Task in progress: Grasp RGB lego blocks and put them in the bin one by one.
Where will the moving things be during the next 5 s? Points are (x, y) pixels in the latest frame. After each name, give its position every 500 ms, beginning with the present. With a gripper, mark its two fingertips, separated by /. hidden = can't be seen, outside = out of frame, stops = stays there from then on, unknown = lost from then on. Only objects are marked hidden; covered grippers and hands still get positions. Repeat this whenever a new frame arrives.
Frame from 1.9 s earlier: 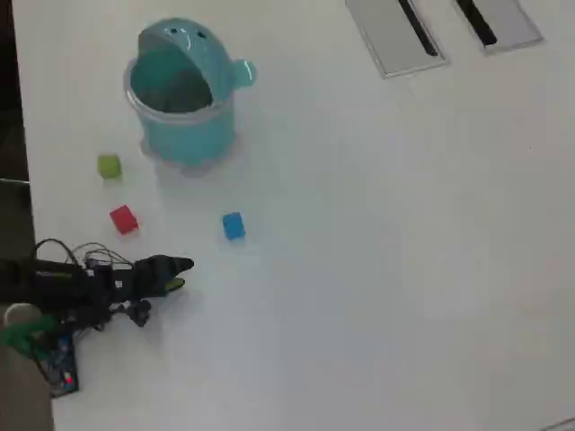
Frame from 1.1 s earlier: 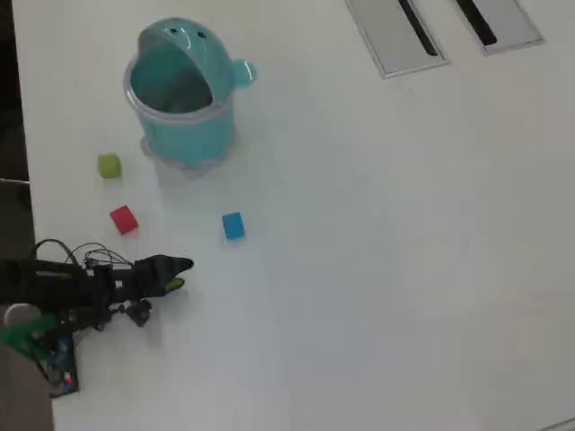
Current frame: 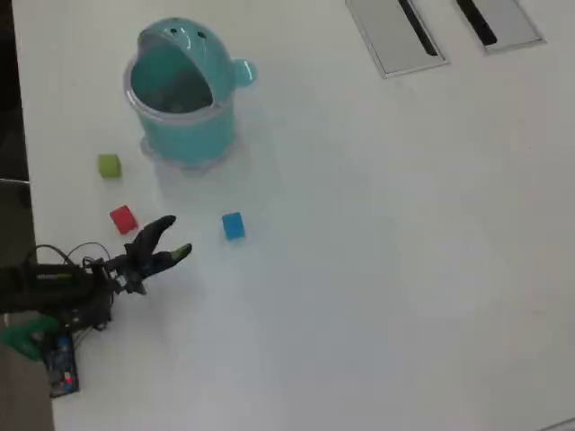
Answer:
red block: (124, 219) (124, 219) (124, 219) (124, 219) (124, 219) (124, 219) (124, 219) (124, 218) (125, 215) (126, 212) (126, 205)
gripper: (180, 224)/(187, 241) (165, 207)/(176, 223) (154, 196)/(167, 210) (155, 183)/(169, 196) (133, 177)/(149, 184) (120, 201)/(136, 200) (113, 209)/(129, 207) (117, 219)/(133, 217) (120, 227)/(135, 224) (125, 224)/(135, 222) (124, 221)/(133, 220)

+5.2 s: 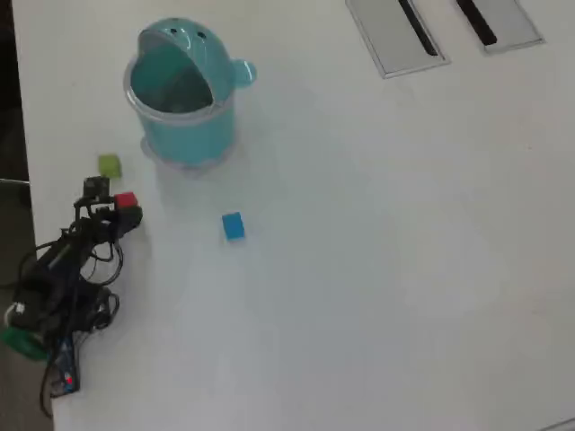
red block: (126, 203) (120, 150) (124, 101) (150, 78) hidden hidden hidden hidden hidden hidden hidden
gripper: (123, 211)/(133, 210) (118, 161)/(128, 161) (125, 104)/(135, 105) (152, 81)/(162, 81) (150, 75)/(165, 75) (125, 92)/(141, 91) (95, 132)/(112, 129) (88, 161)/(105, 157) (96, 173)/(112, 170) (100, 176)/(116, 172) (103, 170)/(119, 167)

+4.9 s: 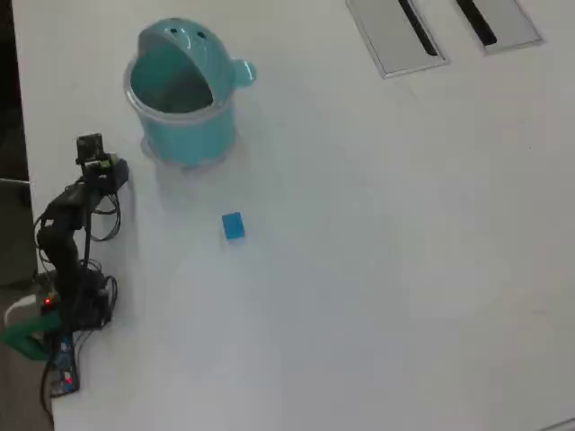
green block: (110, 166) (111, 164) (110, 156) (109, 133) (118, 102) (136, 83) (153, 63) hidden hidden hidden hidden
gripper: (103, 171)/(119, 168) (106, 165)/(120, 163) (107, 156)/(117, 155) (108, 138)/(118, 137) (113, 95)/(124, 95) (140, 74)/(150, 76) (152, 59)/(162, 60) (145, 66)/(159, 67) (151, 96)/(166, 99) (162, 145)/(176, 150) (164, 182)/(177, 187)

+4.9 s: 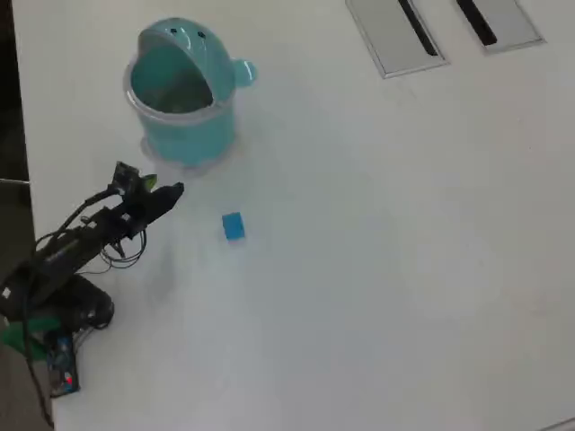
blue block: (234, 225) (234, 225) (234, 225) (234, 225) (234, 224) (234, 222) (226, 207) (203, 186) (187, 173) (169, 160) (142, 128)
gripper: (163, 176)/(177, 181) (168, 197)/(181, 203) (180, 212)/(191, 218) (202, 222)/(212, 231) (220, 218)/(229, 228) (234, 218)/(240, 226) (226, 206)/(232, 212) (203, 182)/(211, 187) (187, 168)/(195, 173) (166, 151)/(175, 156) (142, 125)/(152, 131)

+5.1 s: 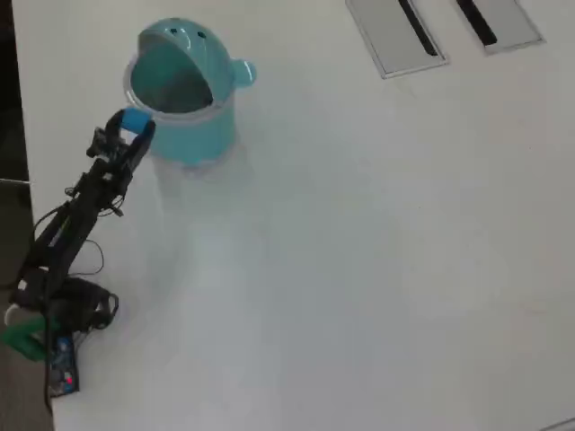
blue block: (137, 121) (140, 86) hidden hidden hidden hidden hidden hidden hidden hidden hidden
gripper: (134, 110)/(145, 115) (136, 77)/(146, 80) (149, 57)/(162, 60) (141, 77)/(156, 80) (143, 96)/(159, 101) (154, 114)/(171, 128) (149, 123)/(167, 139) (162, 136)/(179, 153) (191, 186)/(203, 198) (194, 205)/(203, 216) (190, 220)/(199, 230)

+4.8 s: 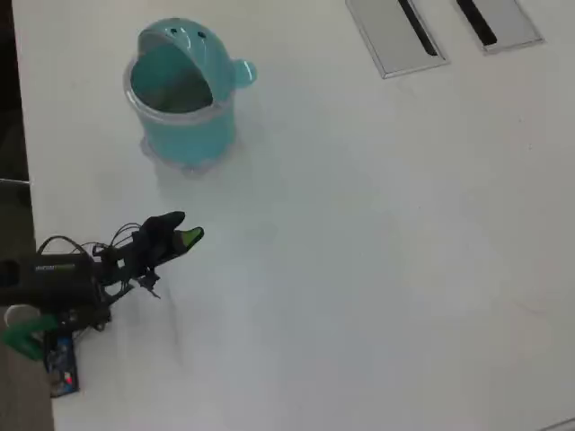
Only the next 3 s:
gripper: (191, 213)/(200, 223) (187, 227)/(195, 236) (182, 235)/(189, 245) (183, 240)/(190, 250) (195, 258)/(192, 270) (191, 266)/(183, 277) (190, 266)/(183, 278)

